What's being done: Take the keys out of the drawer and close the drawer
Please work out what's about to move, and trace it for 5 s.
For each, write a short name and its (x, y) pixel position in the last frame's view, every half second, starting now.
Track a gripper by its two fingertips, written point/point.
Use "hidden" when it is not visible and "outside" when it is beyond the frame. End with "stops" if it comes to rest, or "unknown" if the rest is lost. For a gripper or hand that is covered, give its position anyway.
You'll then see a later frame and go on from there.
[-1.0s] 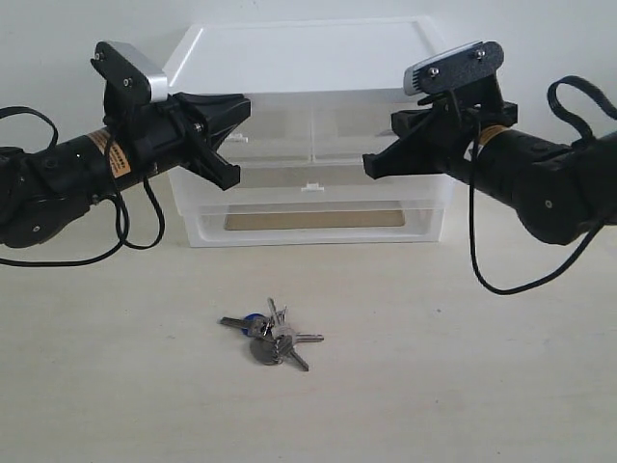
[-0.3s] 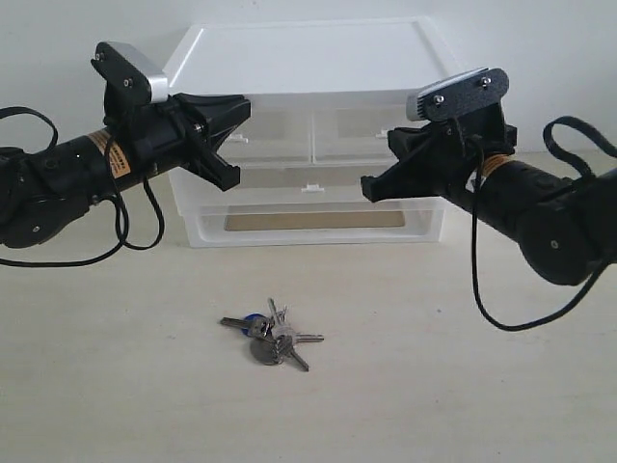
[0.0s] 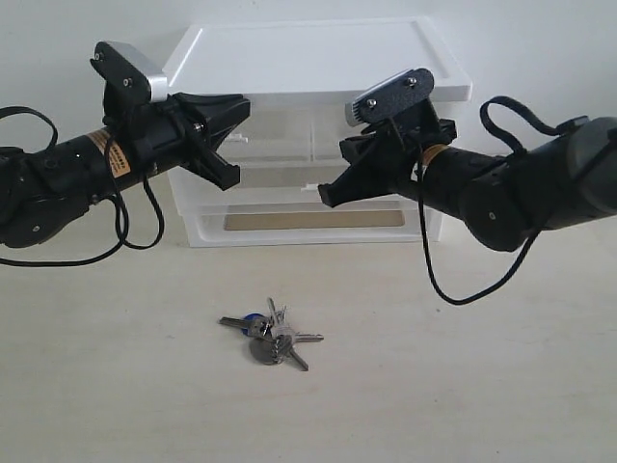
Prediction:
robot's left gripper: (246, 104)/(248, 105) (246, 104)/(248, 106) (248, 106)/(250, 108) (231, 108)/(233, 110) (136, 63)/(139, 65) outside outside outside outside outside outside
robot's right gripper: (358, 144)/(358, 144) (402, 118)/(402, 118) (529, 102)/(529, 102) (600, 73)/(600, 73) outside outside outside outside stops

